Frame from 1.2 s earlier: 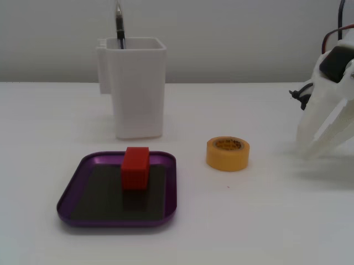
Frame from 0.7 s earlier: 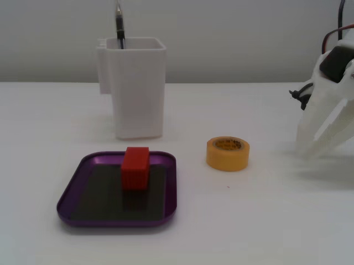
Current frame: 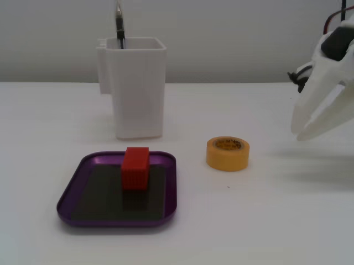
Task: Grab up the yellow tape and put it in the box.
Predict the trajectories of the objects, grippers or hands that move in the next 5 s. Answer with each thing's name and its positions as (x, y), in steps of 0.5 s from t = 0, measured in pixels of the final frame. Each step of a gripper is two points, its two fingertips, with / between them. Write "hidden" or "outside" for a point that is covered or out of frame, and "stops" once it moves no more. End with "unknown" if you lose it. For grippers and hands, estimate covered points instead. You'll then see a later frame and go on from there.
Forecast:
yellow tape roll: (228, 153) (228, 153) (228, 153) (228, 153) (261, 109) (268, 87) (171, 149) (118, 186) (117, 199) stops
white robot gripper: (294, 132)/(299, 140) (263, 72)/(283, 91) (232, 120)/(267, 122) (227, 153)/(261, 154) (265, 109)/(293, 114) (276, 88)/(299, 96) (181, 150)/(201, 158) (129, 187)/(148, 193) (118, 141)/(150, 148) (103, 57)/(152, 65) outside

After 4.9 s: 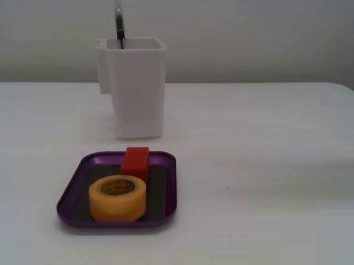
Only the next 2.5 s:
white robot gripper: outside outside outside (278, 139)/(301, 154) (286, 143)/(301, 154) (294, 148)/(301, 154)

